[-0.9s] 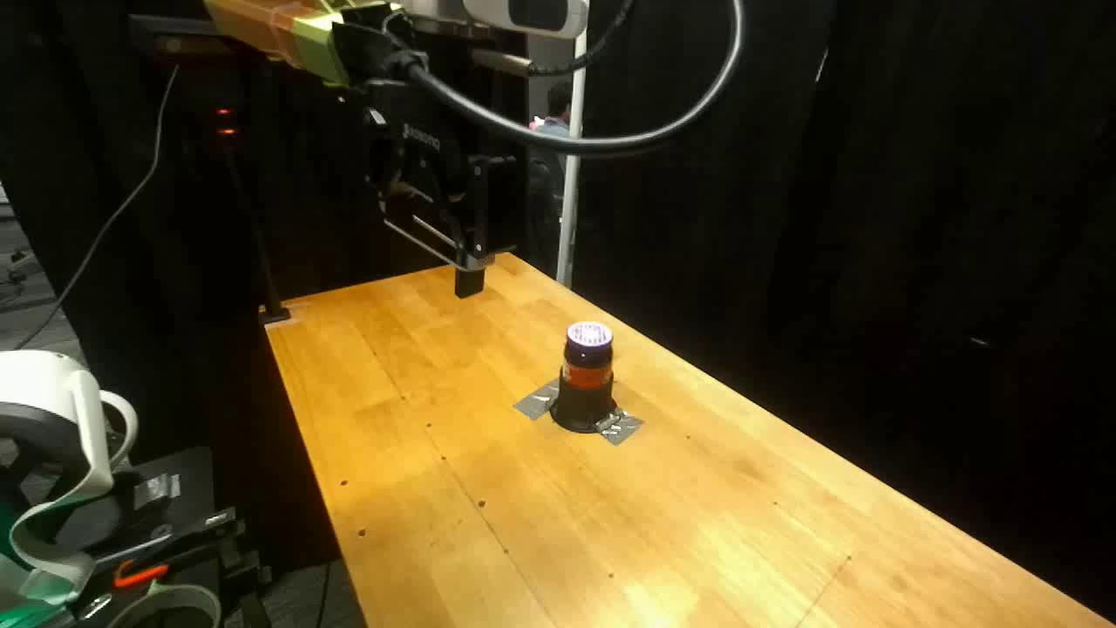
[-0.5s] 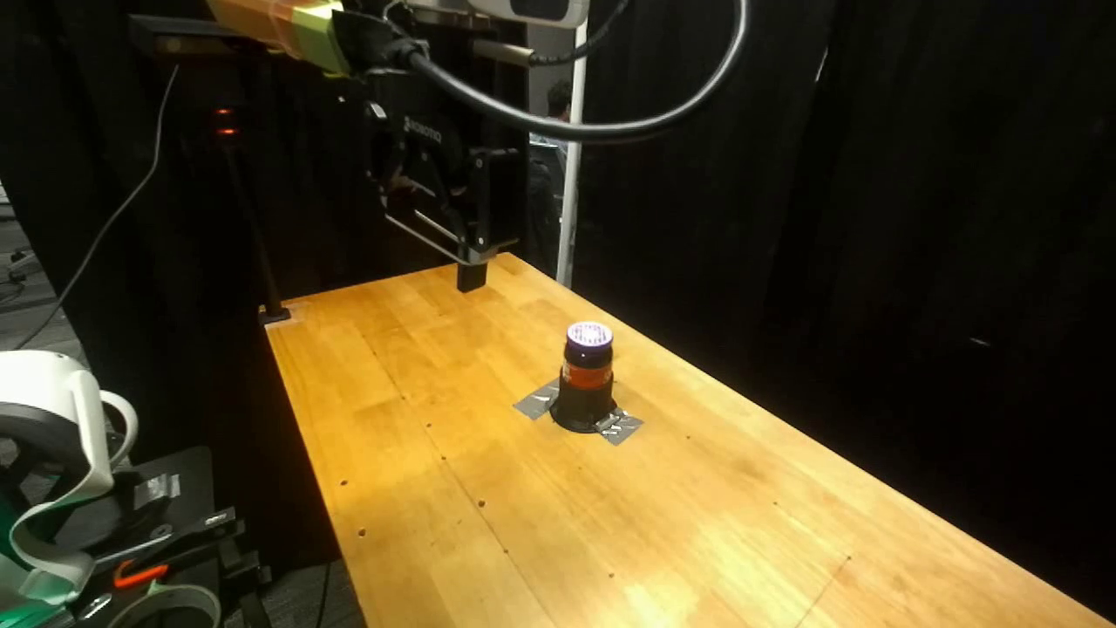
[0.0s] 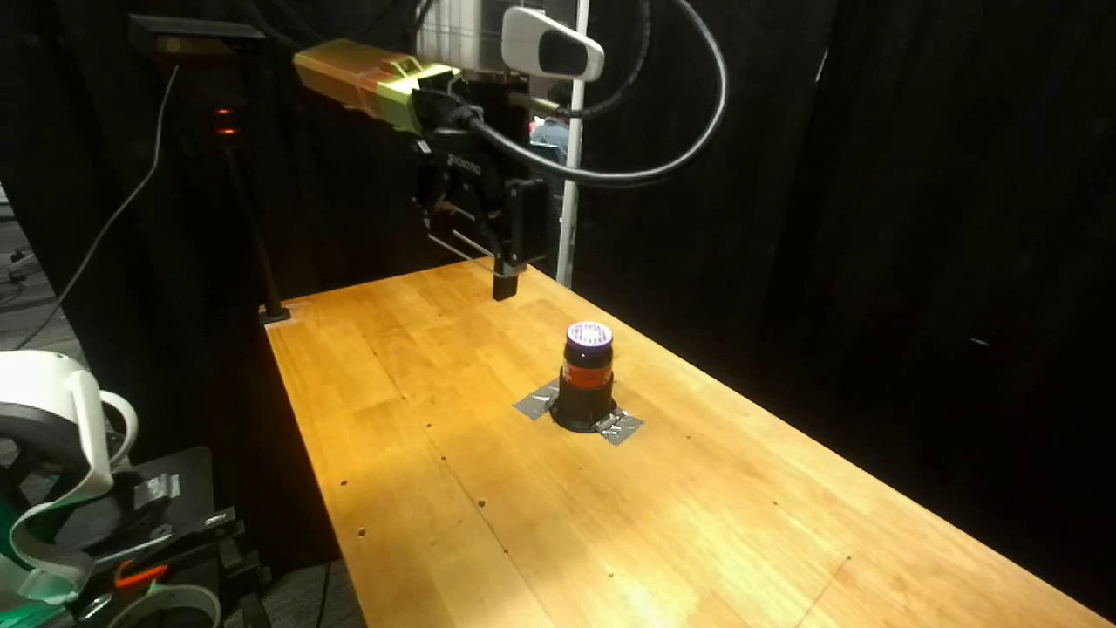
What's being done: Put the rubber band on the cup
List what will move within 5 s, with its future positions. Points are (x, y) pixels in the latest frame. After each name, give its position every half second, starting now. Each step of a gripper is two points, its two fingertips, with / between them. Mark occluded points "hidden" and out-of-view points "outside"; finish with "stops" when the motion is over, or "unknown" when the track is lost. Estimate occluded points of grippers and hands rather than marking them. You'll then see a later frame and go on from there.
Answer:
thin rubber band: (473, 253) (535, 259) (579, 287) (601, 314) (605, 331) (601, 340) (594, 339) (583, 343) (581, 347) stops
gripper: (502, 297)/(443, 258) (561, 291)/(516, 260) (599, 316)/(559, 289) (619, 343)/(580, 316) (625, 361)/(587, 334) (615, 364)/(577, 338) (611, 362)/(571, 337) (598, 368)/(559, 342) (586, 376)/(548, 349) (571, 381)/(546, 361) (561, 375)/(553, 369)

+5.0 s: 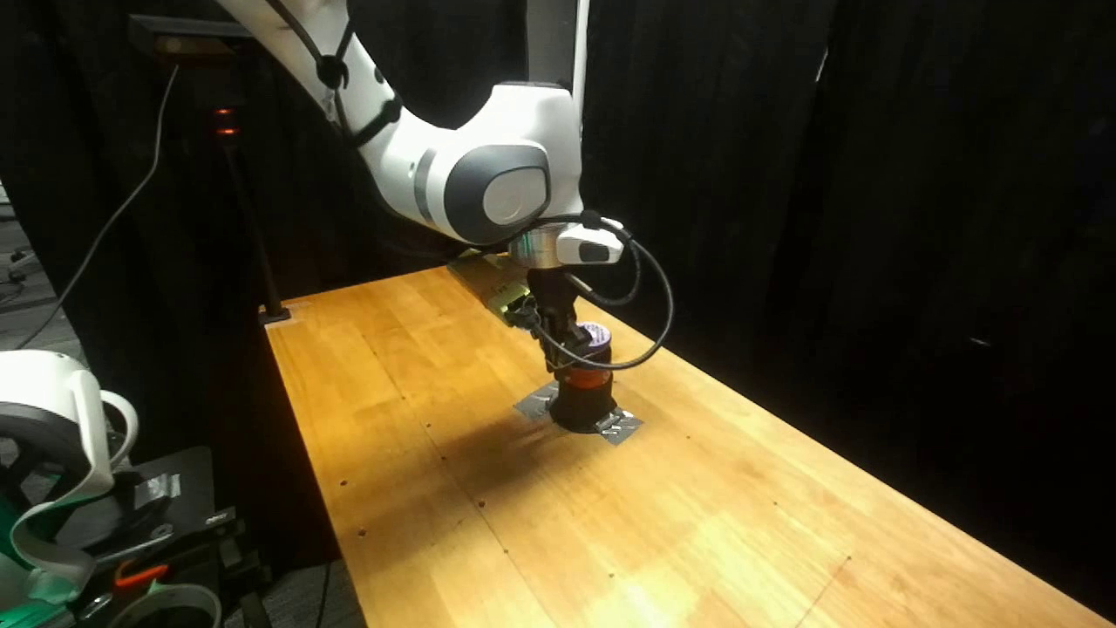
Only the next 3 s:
gripper: (561, 375)/(553, 369) (564, 376)/(557, 368) (567, 372)/(559, 364) (532, 364)/(525, 357) (540, 357)/(532, 350) (554, 327)/(546, 321) (530, 385)/(507, 361)

